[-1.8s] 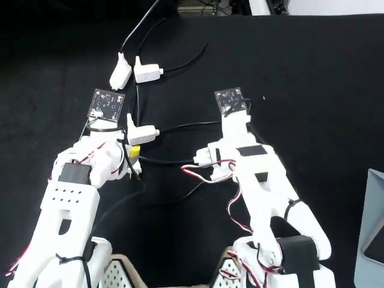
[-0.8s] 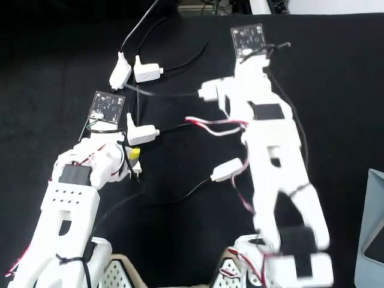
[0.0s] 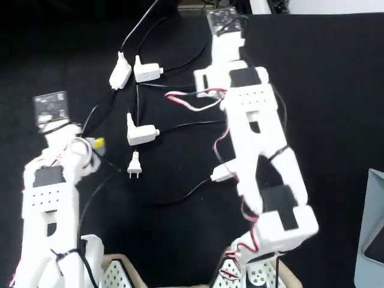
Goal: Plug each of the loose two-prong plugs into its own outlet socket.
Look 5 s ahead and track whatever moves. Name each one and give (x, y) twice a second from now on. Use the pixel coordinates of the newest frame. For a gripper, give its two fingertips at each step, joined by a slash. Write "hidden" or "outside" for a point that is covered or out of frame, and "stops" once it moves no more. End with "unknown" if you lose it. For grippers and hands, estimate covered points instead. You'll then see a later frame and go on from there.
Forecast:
white socket with black cord: (143, 134) (143, 134) hidden hidden hidden hidden (160, 168) (164, 164) stops
white plug with black cord: (131, 124) (131, 124) hidden hidden hidden hidden (143, 167) (146, 164) stops
white plug with black cord: (135, 164) (135, 164) hidden hidden hidden (146, 127) (174, 145) hidden hidden hidden hidden
white socket with black cord: (227, 170) hidden (227, 170) (227, 170) (227, 170) hidden hidden (227, 170) hidden hidden (207, 170)
left gripper: (89, 150)/(100, 148) (65, 155)/(76, 151) stops
right gripper: (208, 86)/(223, 76) (144, 133)/(160, 124) (131, 165)/(145, 157) (131, 162)/(142, 155) (131, 160)/(140, 154) (147, 134)/(155, 128) (175, 150)/(182, 143) (200, 146)/(209, 141) (194, 153)/(203, 148) (190, 159)/(198, 154) (190, 160)/(199, 155)

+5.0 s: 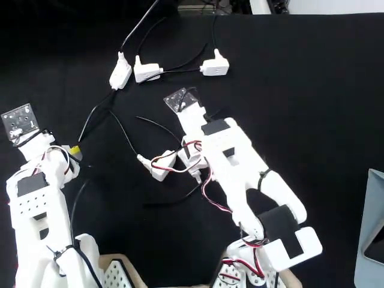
white plug with black cord: hidden hidden hidden hidden hidden hidden (256, 134) (262, 139) (268, 143) (271, 147) (261, 147)
white socket with black cord: (207, 170) (207, 170) (207, 170) (207, 170) (206, 172) (226, 172) (227, 171) (226, 171) (225, 171) (222, 170) (211, 168)
left gripper: (66, 157)/(77, 153) (66, 157)/(77, 153) (66, 157)/(77, 153) (66, 157)/(77, 153) (66, 157)/(77, 153) (74, 154)/(85, 151) (139, 157)/(149, 160) (162, 165)/(170, 169) (185, 173)/(190, 178) (199, 177)/(203, 184) (182, 170)/(186, 175)
right gripper: (190, 160)/(199, 155) (191, 161)/(200, 157) (189, 161)/(197, 156) (187, 160)/(195, 155) (188, 161)/(196, 156) (209, 151)/(218, 147) (250, 140)/(260, 140) (256, 144)/(267, 145) (263, 148)/(273, 149) (266, 151)/(276, 153) (255, 151)/(265, 152)

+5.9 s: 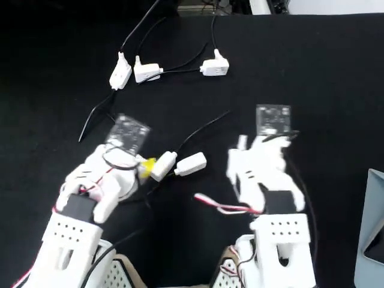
white plug with black cord: (242, 146) (221, 143) (200, 141) (197, 149) (195, 142) (190, 139) (187, 151) (169, 168) (161, 175) hidden hidden
white socket with black cord: (191, 164) (191, 164) (191, 164) (191, 164) (191, 164) (193, 170) (196, 179) hidden hidden hidden hidden
left gripper: (151, 157)/(155, 160) (141, 158)/(146, 160) (131, 159)/(136, 160) (127, 159)/(132, 160) (128, 160)/(133, 160) (120, 157)/(132, 157) (107, 151)/(131, 153) (100, 143)/(134, 145) (122, 143)/(155, 155) (123, 146)/(156, 159) (106, 147)/(138, 152)
right gripper: (236, 151)/(247, 151) (216, 149)/(226, 147) (195, 147)/(206, 144) (193, 155)/(203, 152) (191, 148)/(201, 145) (186, 146)/(196, 142) (183, 159)/(193, 153) (164, 176)/(174, 168) (157, 183)/(166, 175) (169, 181)/(178, 174) (189, 178)/(198, 172)

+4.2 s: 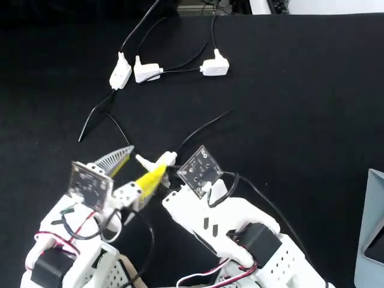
white plug with black cord: (161, 175) hidden hidden hidden hidden hidden hidden (184, 110) hidden (183, 119) (183, 119)
white socket with black cord: hidden hidden hidden (197, 182) (195, 184) (191, 183) (188, 173) (179, 142) (173, 127) stops
left gripper: (134, 146)/(166, 163) (116, 146)/(149, 156) (99, 147)/(131, 149) (89, 147)/(121, 145) (89, 147)/(121, 145) (89, 147)/(121, 145) (89, 147)/(121, 145) (90, 148)/(121, 146) (91, 149)/(122, 147) (88, 147)/(104, 146) (92, 159)/(99, 159)
right gripper: (157, 183)/(166, 175) (177, 180)/(186, 173) (198, 177)/(206, 171) (210, 175)/(218, 171) (207, 179)/(215, 174) (201, 177)/(209, 173) (195, 166)/(204, 162) (186, 134)/(195, 130) (180, 119)/(190, 113) (184, 126)/(197, 119) (199, 141)/(209, 136)

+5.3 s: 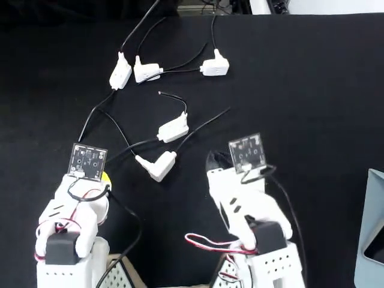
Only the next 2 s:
left gripper: (99, 172)/(105, 172) (100, 182)/(106, 183) (100, 189)/(106, 190) (97, 192)/(103, 193) (95, 195)/(101, 196)
right gripper: (210, 152)/(218, 151) (214, 177)/(222, 175) (218, 193)/(224, 191) (219, 196)/(225, 194) (220, 199)/(227, 197)

